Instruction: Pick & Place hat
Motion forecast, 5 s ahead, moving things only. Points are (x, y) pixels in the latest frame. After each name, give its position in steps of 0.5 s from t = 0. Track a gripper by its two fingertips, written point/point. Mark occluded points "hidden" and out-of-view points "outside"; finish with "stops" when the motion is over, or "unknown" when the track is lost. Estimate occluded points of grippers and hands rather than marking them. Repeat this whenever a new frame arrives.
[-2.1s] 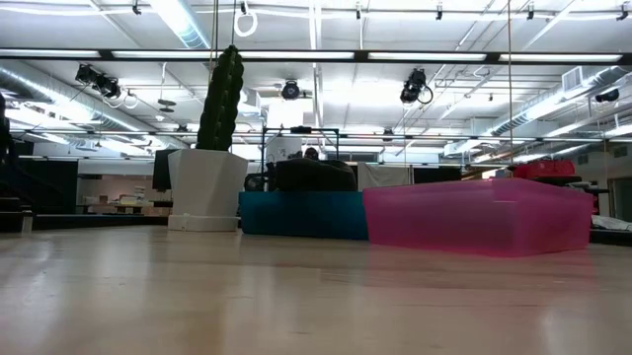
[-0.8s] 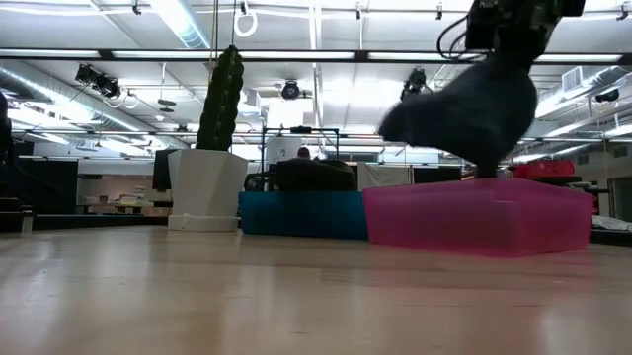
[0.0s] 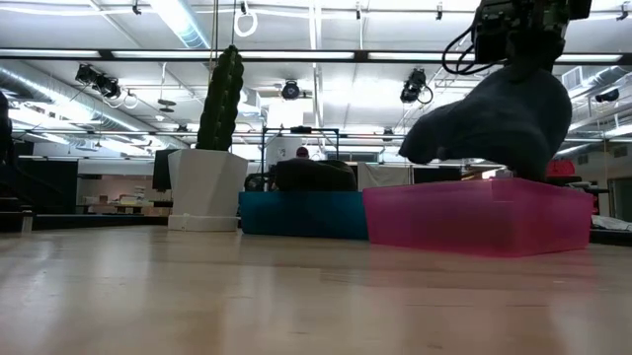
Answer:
dark blue cap: (496, 124) (493, 140) (482, 152) (480, 157) (482, 163) (479, 173) (468, 186) (460, 187) (458, 181) stops
pink plastic bin: (478, 217) (478, 217) (478, 217) (478, 217) (477, 217) (475, 217) (468, 216) stops
robot's right gripper: (515, 81)/(515, 82) (516, 88)/(516, 89) (489, 108)/(489, 108) (496, 111)/(496, 112) (492, 121)/(492, 121) (486, 141)/(486, 141) (474, 154)/(475, 158) (482, 168)/(487, 181) (489, 164)/(499, 175) (489, 138)/(495, 156) (542, 104)/(542, 106)

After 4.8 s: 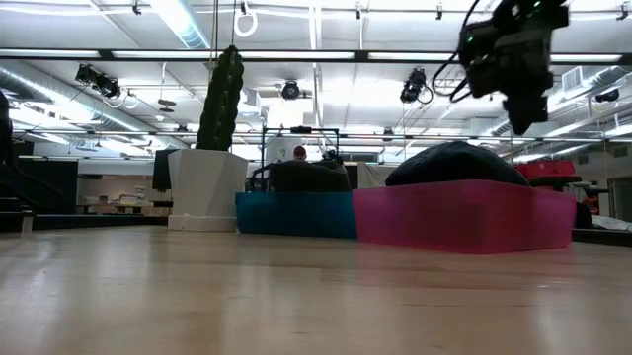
robot's left gripper: outside outside outside outside outside outside outside outside (157, 8)/(157, 8) (171, 59)/(170, 59) (168, 83)/(168, 83)
robot's right gripper: (516, 129)/(517, 133) (560, 72)/(559, 73) (569, 58)/(568, 60) (569, 58)/(568, 61) (569, 58)/(568, 61) (569, 58)/(568, 61) (569, 58)/(568, 61) (572, 62)/(572, 65) (583, 65)/(583, 67) stops

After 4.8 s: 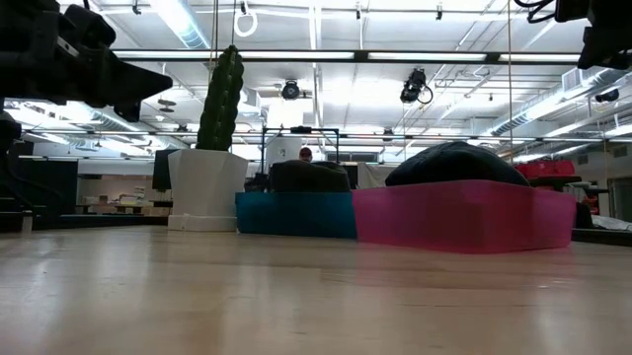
robot's right gripper: (583, 65)/(583, 67) (583, 65)/(583, 67) (591, 56)/(590, 57) (556, 1)/(556, 2) (537, 15)/(536, 15) outside outside outside outside outside (532, 66)/(532, 66)

